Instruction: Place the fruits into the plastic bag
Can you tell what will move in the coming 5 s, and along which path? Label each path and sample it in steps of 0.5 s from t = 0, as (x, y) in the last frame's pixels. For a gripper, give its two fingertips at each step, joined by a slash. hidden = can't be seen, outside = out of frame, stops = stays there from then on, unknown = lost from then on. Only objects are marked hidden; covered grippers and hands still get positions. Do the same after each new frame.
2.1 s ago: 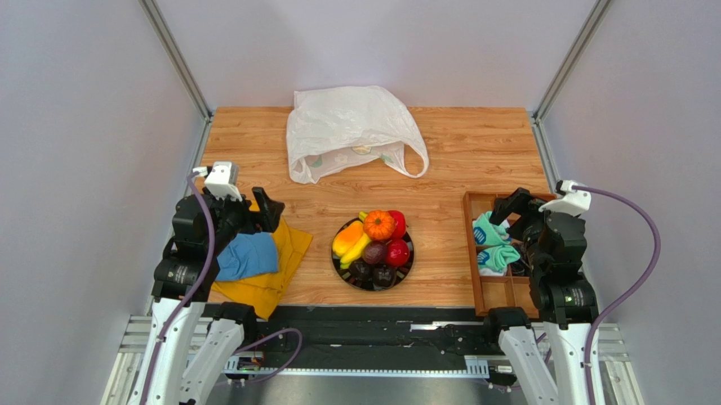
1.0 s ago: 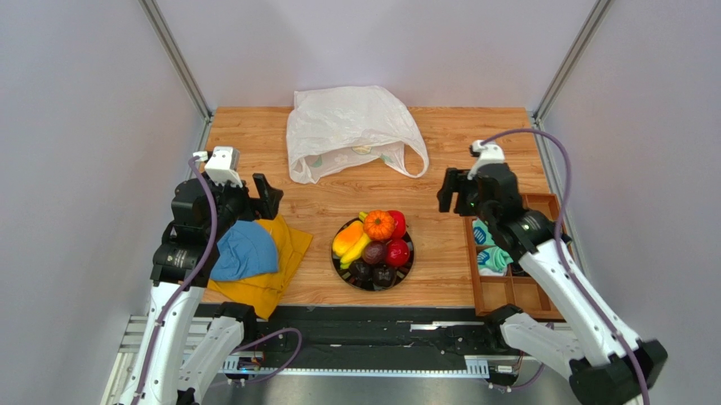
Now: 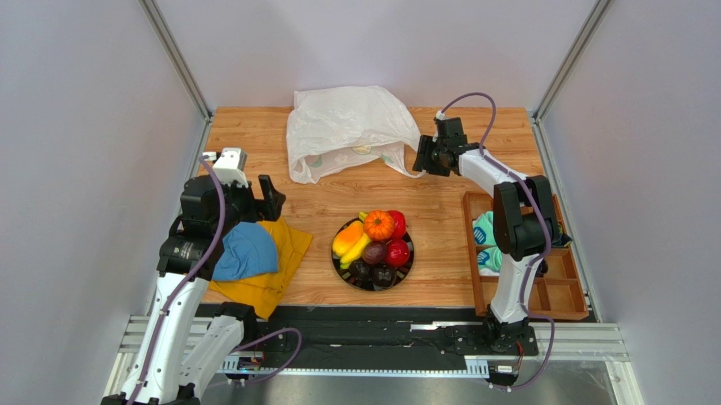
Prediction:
white plastic bag: (353, 132) (353, 132) (354, 129) (359, 132) (364, 142) (364, 154) (365, 157) (363, 156) (358, 156) (329, 150) (324, 156)
robot's left gripper: (251, 193)/(283, 195) (260, 193)/(290, 198) (261, 194)/(291, 201) (258, 200)/(287, 198) (288, 198)/(312, 197) (306, 184)/(323, 183) (312, 192)/(328, 192) (319, 197)/(319, 197) (307, 168)/(307, 168) (298, 168)/(298, 168) (297, 186)/(297, 186)
robot's right gripper: (415, 168)/(430, 171) (420, 170)/(429, 172) (421, 162)/(421, 162) (411, 145)/(411, 145) (411, 164)/(411, 164) (404, 175)/(404, 175) (404, 179)/(404, 179) (404, 181)/(404, 181) (409, 175)/(409, 175) (403, 158)/(403, 158) (399, 164)/(400, 164)

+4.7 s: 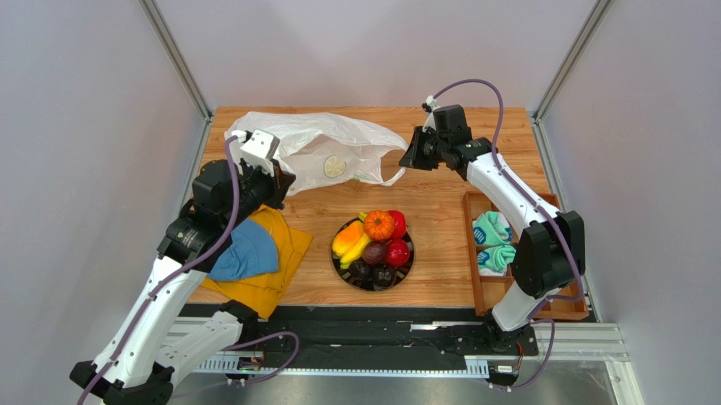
white plastic bag: (320, 151) (328, 162) (328, 165) (327, 165) (327, 165) (327, 165) (327, 165) (327, 165) (327, 165) (328, 166) (339, 165)
small orange pumpkin: (379, 225) (379, 225) (379, 225) (379, 225) (379, 225) (379, 225) (379, 225) (379, 225) (370, 207) (330, 181) (318, 163)
robot's left gripper: (295, 175)/(295, 175) (296, 186)/(296, 186) (293, 185)/(293, 185) (292, 185)/(292, 185) (292, 185)/(292, 185) (292, 186)/(292, 186) (293, 186)/(293, 186) (293, 186)/(293, 186) (294, 186)/(294, 186) (300, 190)/(300, 190) (309, 191)/(309, 191)
robot's right gripper: (401, 163)/(401, 163) (395, 167)/(406, 169) (397, 167)/(426, 166) (369, 225)/(401, 212) (368, 233)/(400, 219) (365, 231)/(397, 217) (364, 230)/(395, 216) (368, 229)/(393, 217) (357, 209)/(384, 198) (316, 180)/(340, 172) (300, 157)/(323, 154)

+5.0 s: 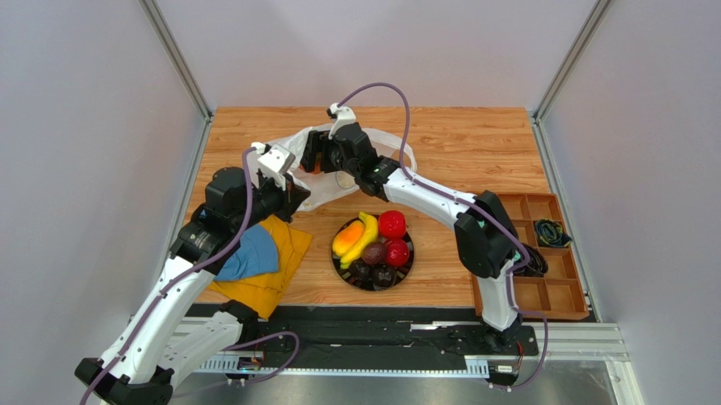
small orange pumpkin: (318, 162) (342, 170) (345, 174) stops
robot's left gripper: (309, 191)/(309, 191) (286, 184)/(286, 184) (294, 185)/(294, 185) stops
robot's right gripper: (300, 157)/(323, 154) (333, 166)/(356, 166) (338, 168)/(366, 165) (335, 169)/(363, 166) (319, 172)/(347, 165) (316, 176)/(341, 167) (310, 206)/(333, 185) (352, 234)/(380, 217) (359, 252)/(390, 237) (358, 260)/(390, 248) (359, 263)/(389, 252)

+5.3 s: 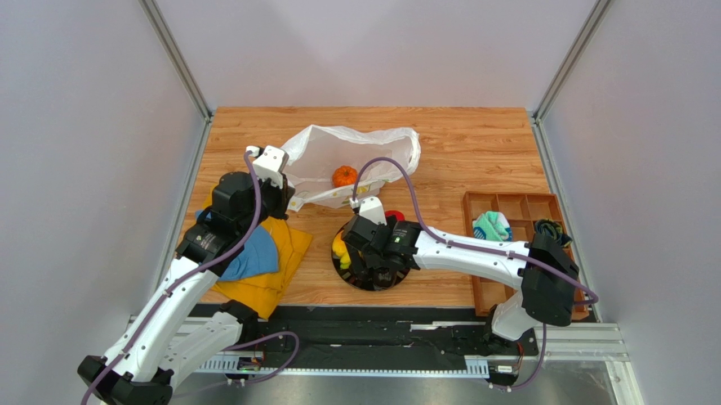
purple passion fruit: hidden hidden hidden (348, 218) hidden hidden hidden (333, 183) stops
robot's right gripper: (360, 260)/(389, 249) (366, 259)/(387, 251) (363, 257)/(383, 249) (339, 226)/(358, 216) (313, 168)/(332, 159) (318, 180)/(337, 173) (327, 187)/(351, 178) (326, 187)/(352, 178) (323, 185)/(349, 175) (317, 194)/(343, 180) (325, 216)/(351, 201)

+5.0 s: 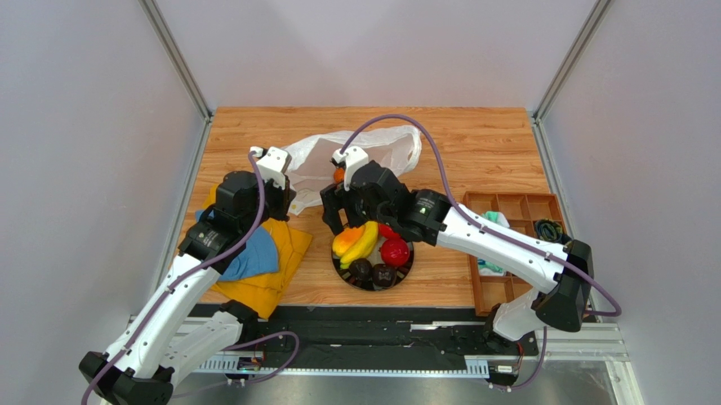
dark red apple: (394, 253) (394, 253) (394, 253) (394, 253) (395, 253) (395, 252) (397, 251) (397, 245) (373, 212) (333, 169) (331, 167)
bright red round fruit: (392, 224) hidden (392, 224) (392, 224) (392, 224) (391, 223) (391, 225) (391, 233) (390, 241) stops
robot's right gripper: (325, 216)/(351, 201) (359, 241)/(386, 227) (384, 246)/(413, 239) (383, 252)/(413, 248) (383, 254)/(412, 252) (382, 252)/(408, 251) (384, 251)/(408, 250) (389, 249)/(413, 247) (364, 215)/(387, 207) (318, 174)/(342, 164) (325, 173)/(348, 166)

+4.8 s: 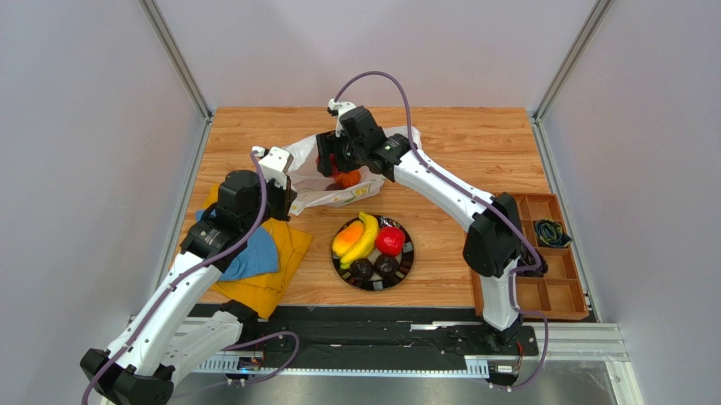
purple passion fruit: (335, 189) (333, 190) (314, 189) stops
dark red apple: (329, 164) (336, 174) (338, 182) stops
robot's right gripper: (321, 168)/(344, 160) (331, 183)/(354, 176) (329, 186)/(356, 178) (334, 201)/(360, 192) (325, 198)/(351, 186) (335, 244)/(356, 224) (378, 239)/(405, 232) (381, 243)/(410, 238) (379, 243)/(408, 238) (379, 242)/(403, 239) (385, 239)/(410, 232)

